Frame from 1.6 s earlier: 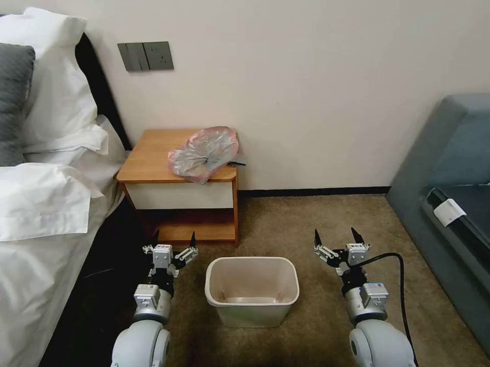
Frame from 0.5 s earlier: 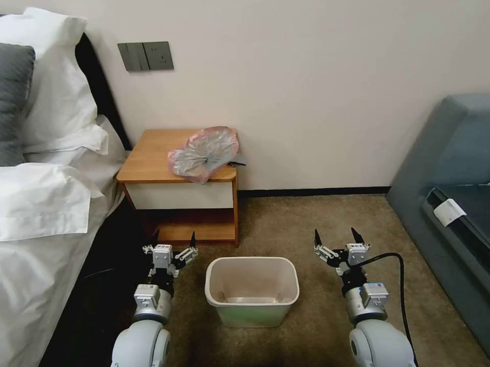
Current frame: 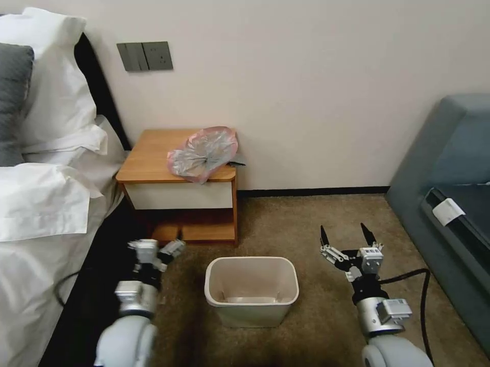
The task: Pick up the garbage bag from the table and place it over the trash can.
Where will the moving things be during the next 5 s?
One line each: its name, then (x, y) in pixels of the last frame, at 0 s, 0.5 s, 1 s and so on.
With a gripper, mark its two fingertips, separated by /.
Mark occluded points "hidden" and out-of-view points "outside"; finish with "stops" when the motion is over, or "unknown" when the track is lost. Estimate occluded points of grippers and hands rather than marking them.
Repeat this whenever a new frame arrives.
gray and pink garbage bag: (204, 154) (204, 154) (204, 154) (204, 154) (204, 154) (204, 154) (204, 154) (204, 154) (206, 159) (203, 169) (202, 201)
robot's left gripper: (140, 223)/(175, 221) (146, 223)/(178, 221) (152, 228)/(185, 227) (145, 231)/(178, 228) (145, 241)/(177, 237) (142, 242)/(174, 237) (143, 242)/(175, 237) (141, 242)/(173, 236) (140, 243)/(172, 237) (137, 242)/(169, 235) (130, 232)/(164, 224)
robot's right gripper: (361, 225)/(322, 228) (358, 223)/(319, 225) (312, 191)/(281, 210) (284, 175)/(268, 199) (260, 152)/(251, 177) (250, 146)/(242, 171) (242, 149)/(238, 163) (240, 158)/(240, 158) (241, 154)/(241, 154) (240, 162)/(240, 162) (240, 191)/(240, 192)

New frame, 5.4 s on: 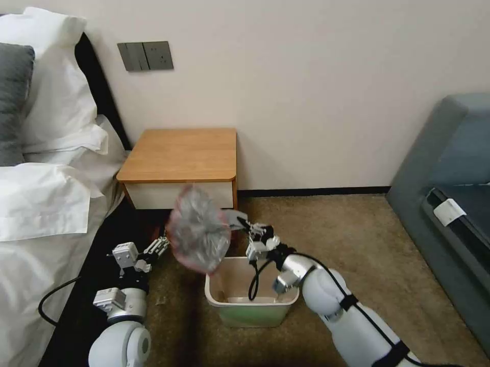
gray and pink garbage bag: (202, 229) (207, 263) (207, 280) (208, 280) (211, 278) (221, 276) (230, 274) (232, 272) stops
robot's left gripper: (128, 229)/(162, 221) (130, 230)/(164, 223) (135, 233)/(169, 226) (141, 226)/(172, 219) (145, 222)/(175, 215) (150, 222)/(181, 216) (174, 223)/(204, 217) (211, 259)/(239, 253) (192, 270)/(221, 263) (190, 268)/(219, 263) (181, 255)/(213, 252)
robot's right gripper: (238, 224)/(238, 224) (238, 249)/(238, 249) (244, 258)/(244, 258) (254, 256)/(249, 270) (276, 244)/(266, 275) (308, 218)/(291, 248) (315, 203)/(292, 230) (305, 208)/(282, 234) (306, 211)/(283, 237) stops

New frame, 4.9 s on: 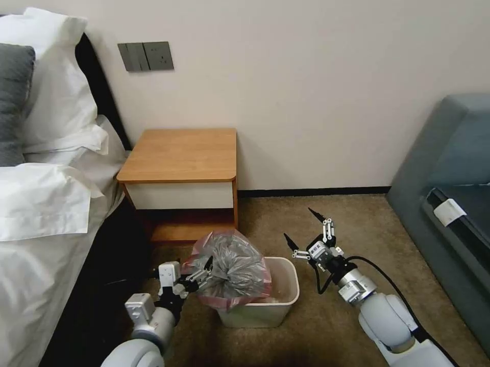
gray and pink garbage bag: (229, 270) (230, 270) (230, 270) (231, 271) (230, 273) (221, 279) (223, 284) (215, 274) (205, 255) (200, 245) (201, 247)
beige plastic trash can: (252, 291) (252, 291) (252, 291) (252, 291) (252, 291) (248, 293) (248, 294) (240, 280) (232, 260) (228, 249) (229, 252)
robot's left gripper: (180, 259)/(212, 256) (189, 252)/(220, 249) (201, 262)/(229, 259) (195, 267)/(222, 261) (197, 273)/(223, 270) (198, 274)/(215, 272) (209, 274)/(212, 274) (202, 261)/(205, 261) (186, 233)/(189, 233) stops
robot's right gripper: (310, 210)/(286, 235) (306, 210)/(282, 234) (306, 211)/(282, 235) (311, 212)/(287, 237) (317, 210)/(291, 234) (317, 210)/(291, 233) (316, 207)/(290, 231) (304, 203)/(275, 227) (260, 205)/(231, 235) (231, 211)/(208, 246) (222, 214)/(205, 243)

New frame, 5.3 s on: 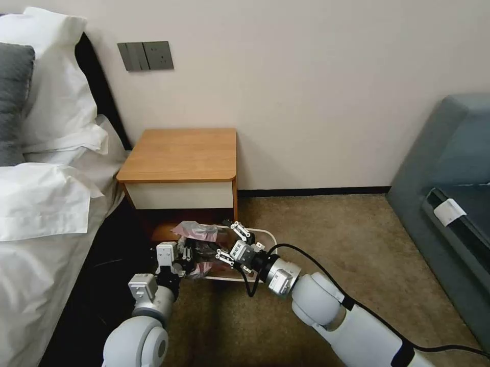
gray and pink garbage bag: (201, 248) (200, 245) (205, 248) (210, 243) (212, 239) (212, 239) (213, 232) (212, 227) (210, 227) stops
beige plastic trash can: (230, 253) (228, 248) (230, 259) (231, 263) (229, 258) (226, 253) (227, 249) (226, 247) stops
robot's left gripper: (188, 234)/(191, 234) (187, 231)/(190, 231) (189, 237)/(192, 237) (192, 234)/(195, 235) (188, 228)/(191, 228) (186, 222)/(189, 222) (185, 222)/(188, 222) (183, 226)/(185, 226) stops
robot's right gripper: (215, 220)/(205, 237) (210, 231)/(210, 232) (214, 213)/(213, 213) (227, 204)/(227, 204) (237, 203)/(237, 204) (253, 207)/(248, 215) (273, 194)/(258, 217) (291, 174)/(261, 200) (261, 205)/(227, 218) (246, 239)/(216, 242) (250, 228)/(224, 231)

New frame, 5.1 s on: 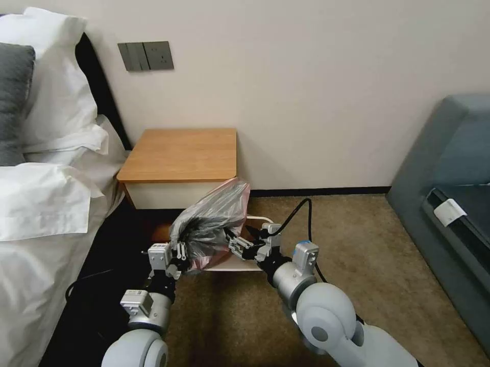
robot's right gripper: (248, 228)/(225, 230) (238, 226)/(232, 227) (235, 225)/(235, 225) (245, 218)/(245, 218) (240, 228)/(240, 228) (244, 228)/(231, 230) (237, 226)/(210, 232) (227, 228)/(216, 230) (221, 227)/(220, 227) (231, 223)/(231, 223) (234, 216)/(234, 216)

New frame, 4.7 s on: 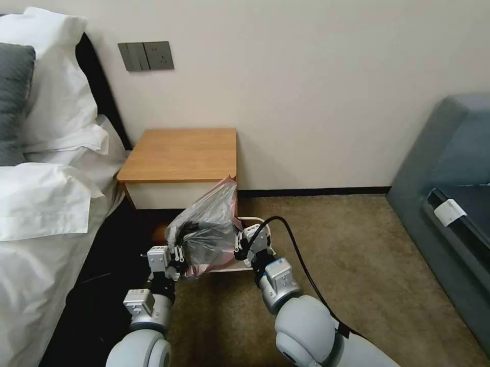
gray and pink garbage bag: (205, 230) (206, 230) (214, 230) (219, 232) (221, 234) (221, 234) (221, 232) stops
beige plastic trash can: (222, 245) (219, 245) (218, 243) (218, 241) (217, 240) (216, 238) (215, 236) (214, 233) stops
robot's left gripper: (178, 229)/(180, 229) (175, 232)/(177, 231) (175, 230)/(177, 230) (174, 228)/(175, 228) (173, 227)/(175, 227) (173, 225)/(175, 225) (169, 217)/(171, 217) (168, 216)/(170, 215) (170, 219)/(171, 218) stops
robot's right gripper: (235, 219)/(235, 219) (244, 209)/(244, 209) (270, 208)/(270, 208) (285, 221)/(285, 221) (284, 230)/(282, 231) (286, 236)/(267, 246) (300, 234)/(265, 240) (307, 243)/(275, 238) (286, 245)/(261, 235) (277, 238)/(267, 234) (270, 240)/(270, 240)

